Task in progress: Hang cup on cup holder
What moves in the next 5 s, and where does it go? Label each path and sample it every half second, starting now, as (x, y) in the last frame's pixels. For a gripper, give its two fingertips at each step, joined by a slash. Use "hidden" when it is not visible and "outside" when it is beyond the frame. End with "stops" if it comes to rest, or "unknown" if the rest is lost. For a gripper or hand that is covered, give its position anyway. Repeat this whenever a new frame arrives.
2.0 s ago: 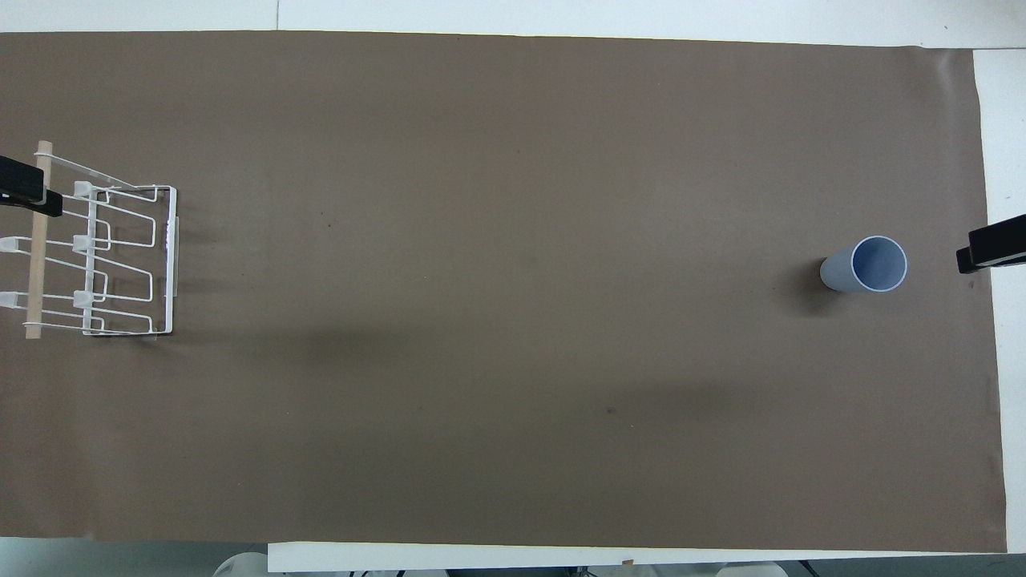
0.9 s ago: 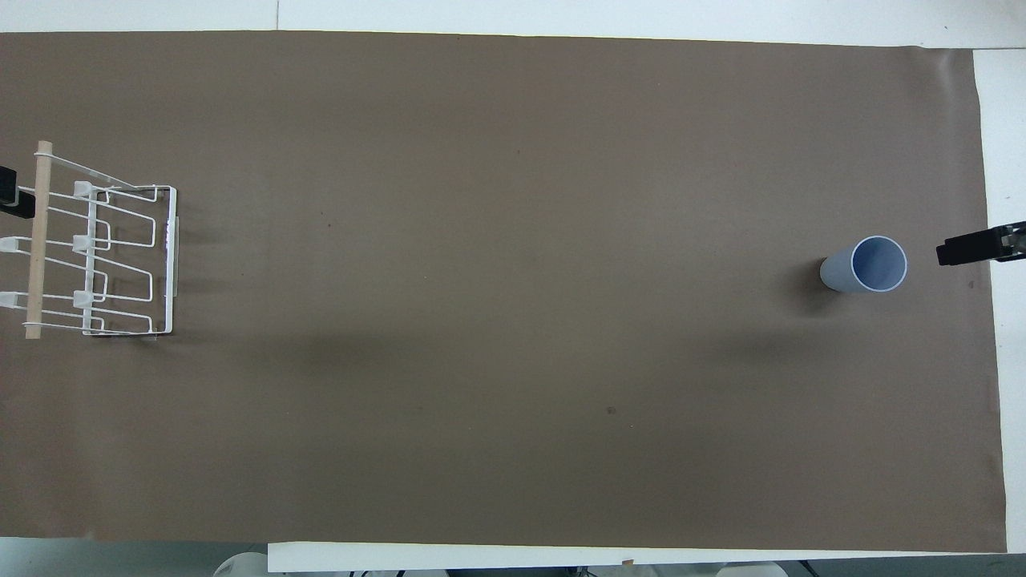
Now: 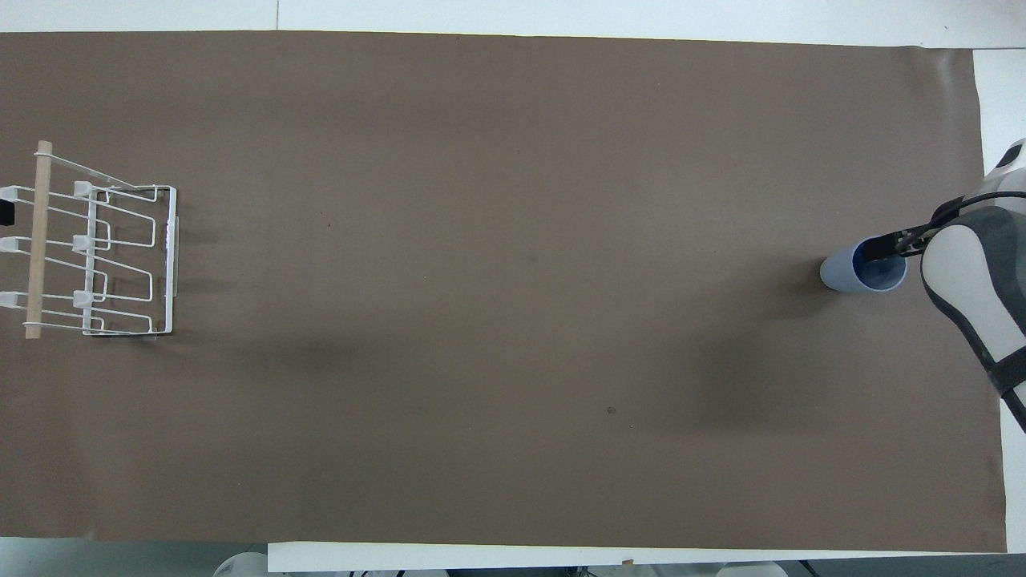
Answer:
blue plastic cup: (864, 266) (864, 266) (853, 265) (710, 251) (553, 230) (409, 244) (373, 262) (359, 274) (356, 277) (356, 277) (354, 266)
robot's left gripper: (3, 214)/outside (40, 225)/outside (48, 238)/outside (50, 246)/outside (93, 240)/(3, 260) (272, 191)/(220, 266) (303, 217)/(281, 302) (323, 219)/(316, 303) (345, 235)/(339, 312) (350, 253)/(346, 308) (346, 251)/(343, 306)
robot's right gripper: (924, 245)/(866, 255) (884, 260)/(865, 265) (873, 263)/(871, 264) (721, 251)/(720, 252) (567, 236)/(566, 235) (414, 265)/(412, 264) (390, 280)/(388, 279) (378, 290)/(376, 289) (375, 294)/(373, 292) (375, 292)/(373, 291) (392, 285)/(370, 268)

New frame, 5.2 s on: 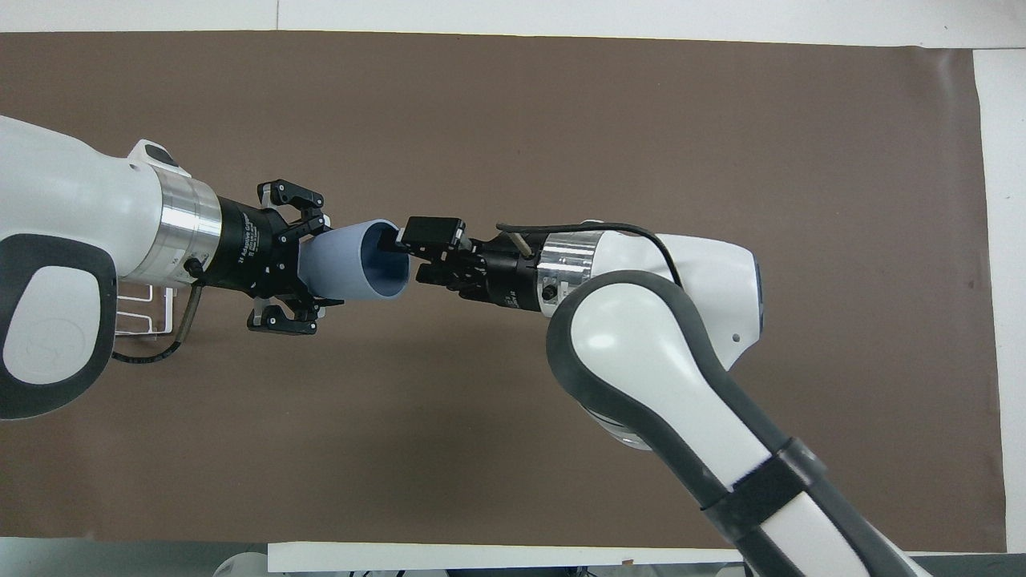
blue plastic cup: (353, 261) (237, 229) (107, 204) hidden hidden (38, 152) (54, 173) hidden hidden (112, 202) (112, 202)
robot's left gripper: (342, 244)/(340, 300) (219, 209)/(215, 266) (50, 159)/(35, 215) outside outside (9, 126)/outside (30, 145)/(14, 196) (10, 114)/outside outside (12, 164)/outside (97, 219)/(7, 245)
robot's right gripper: (409, 275)/(378, 248) (579, 230)/(550, 190) (804, 244)/(753, 227) (967, 263)/(888, 256) outside/(972, 246) outside/(967, 250) outside/(975, 256) stops

